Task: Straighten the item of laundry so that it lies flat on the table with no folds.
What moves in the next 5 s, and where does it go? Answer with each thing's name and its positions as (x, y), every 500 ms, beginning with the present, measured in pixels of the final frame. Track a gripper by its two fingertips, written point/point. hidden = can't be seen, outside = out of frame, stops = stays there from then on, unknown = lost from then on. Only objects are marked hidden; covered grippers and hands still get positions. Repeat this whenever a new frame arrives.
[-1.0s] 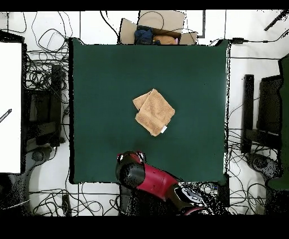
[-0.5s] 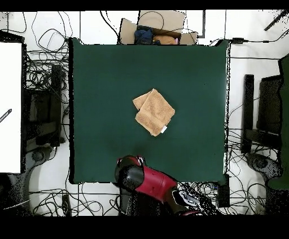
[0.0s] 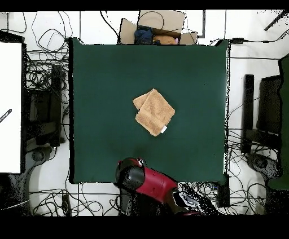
gripper: (127, 162)/(135, 161) (129, 165)/(137, 163) (127, 172)/(136, 170) (127, 176)/(136, 174) (127, 176)/(135, 174) (127, 172)/(135, 170) (127, 161)/(135, 160) (129, 153)/(137, 151) (129, 153)/(137, 151) (129, 152)/(137, 151) (129, 149)/(137, 148)

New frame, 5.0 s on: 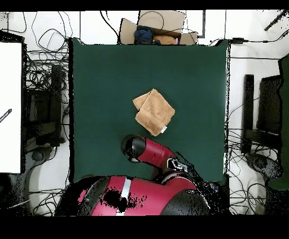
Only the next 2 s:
gripper: (129, 148)/(137, 147) (125, 143)/(133, 141) (124, 140)/(132, 138) (127, 136)/(135, 134) (137, 134)/(146, 134)

